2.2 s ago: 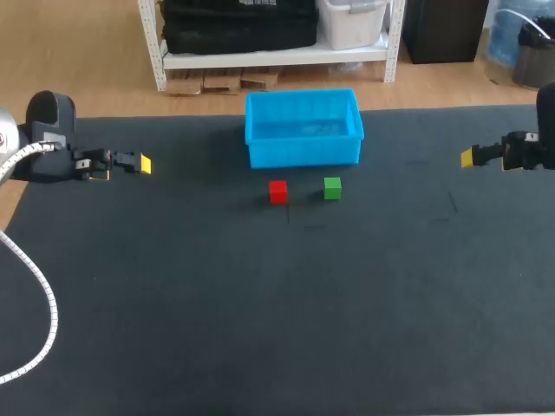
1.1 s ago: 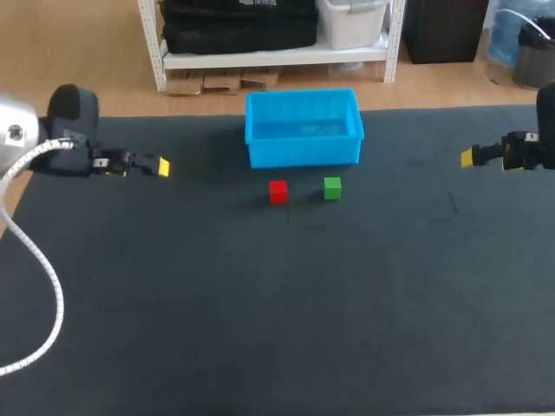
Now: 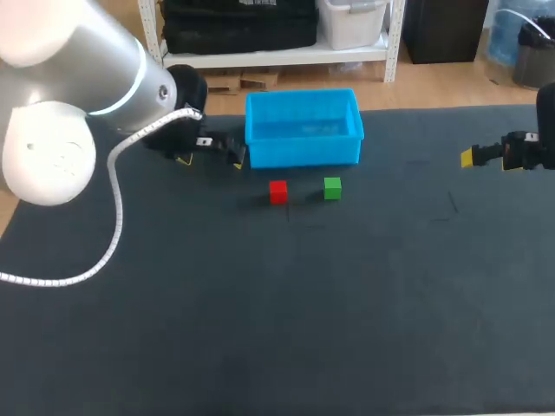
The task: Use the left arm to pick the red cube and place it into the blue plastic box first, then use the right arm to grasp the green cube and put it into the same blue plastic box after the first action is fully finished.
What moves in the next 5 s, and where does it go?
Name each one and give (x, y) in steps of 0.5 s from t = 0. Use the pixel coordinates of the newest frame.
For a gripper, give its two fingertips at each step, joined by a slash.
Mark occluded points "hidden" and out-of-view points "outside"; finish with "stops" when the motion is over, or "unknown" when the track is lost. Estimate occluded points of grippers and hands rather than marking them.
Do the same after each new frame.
robot's left gripper: (189, 160)/(236, 164) (194, 168)/(243, 170) (205, 170)/(255, 169) (216, 178)/(266, 175) (227, 183)/(274, 180) (232, 184)/(275, 182) (240, 189)/(273, 188) (242, 187)/(273, 186) (237, 176)/(282, 175) (233, 167)/(280, 166) (236, 177)/(284, 175)

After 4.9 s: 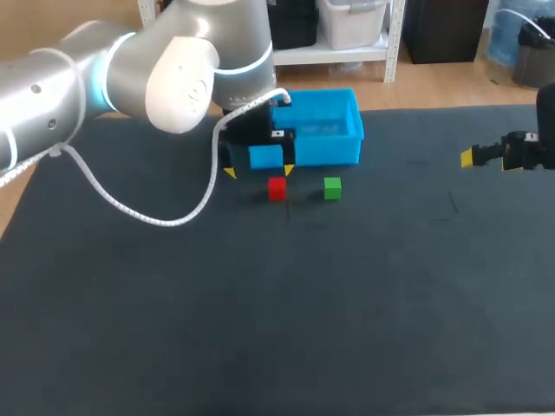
red cube: (277, 189) (277, 189) (277, 189) (277, 189) (276, 187) (274, 180) (267, 156) (271, 141) (276, 129) (281, 117) (281, 111)
robot's left gripper: (234, 174)/(281, 172) (243, 185)/(289, 184) (248, 186)/(293, 184) (248, 191)/(292, 190) (262, 194)/(281, 194) (266, 186)/(281, 186) (260, 159)/(277, 159) (253, 155)/(269, 155) (265, 137)/(281, 136) (273, 120)/(288, 120) (274, 114)/(289, 114)

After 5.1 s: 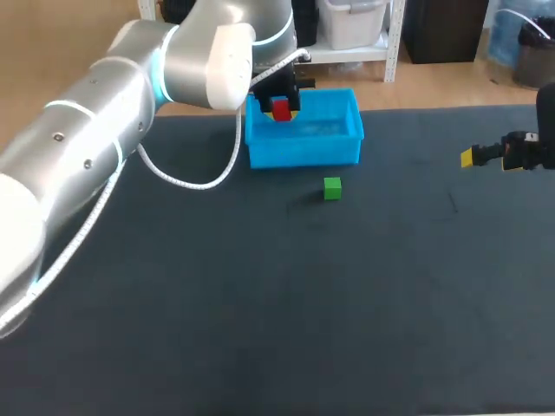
red cube: (281, 110) (284, 125) (289, 145) stops
robot's left gripper: (273, 116)/(288, 115) (272, 120)/(288, 120) (256, 113)/(299, 112) (231, 103)/(276, 104) (177, 107)/(224, 107) (144, 148)/(191, 148) (123, 168)/(171, 166) stops
robot's right gripper: (463, 163)/(501, 166) (463, 163)/(501, 166) (463, 163)/(501, 166) (463, 163)/(501, 166) (463, 163)/(501, 166) (463, 163)/(501, 166) (463, 163)/(501, 166) (463, 163)/(501, 166) (459, 142)/(501, 143) (421, 128)/(467, 128) (395, 131)/(441, 130)

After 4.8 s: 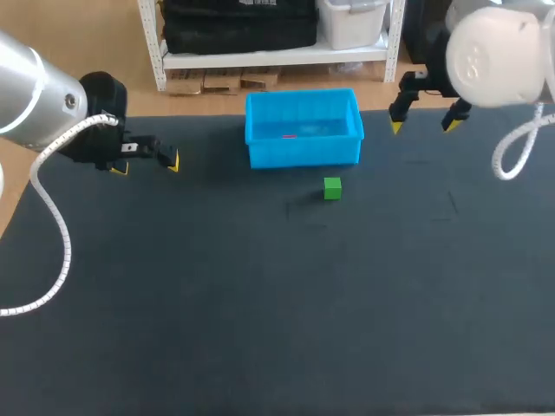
robot's right gripper: (396, 131)/(443, 130) (394, 129)/(440, 128) (363, 141)/(409, 137) (340, 159)/(385, 155) (333, 170)/(376, 165) (332, 180)/(375, 175) (333, 181)/(375, 176) (331, 173)/(373, 168) (321, 177)/(363, 171) (314, 180)/(356, 175) (311, 190)/(353, 186)

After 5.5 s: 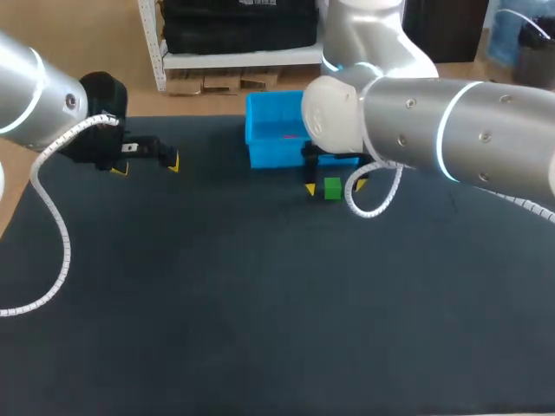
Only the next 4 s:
green cube: (332, 188) (334, 167) (336, 146) (338, 128) (339, 125) (338, 114) (334, 105) (329, 108) (327, 114)
robot's right gripper: (314, 193)/(354, 189) (328, 191)/(343, 190) (328, 170)/(344, 167) (328, 134)/(344, 130) (329, 134)/(345, 130) (329, 117)/(344, 113) (327, 108)/(341, 105) (318, 111)/(332, 109) (318, 116)/(331, 115)

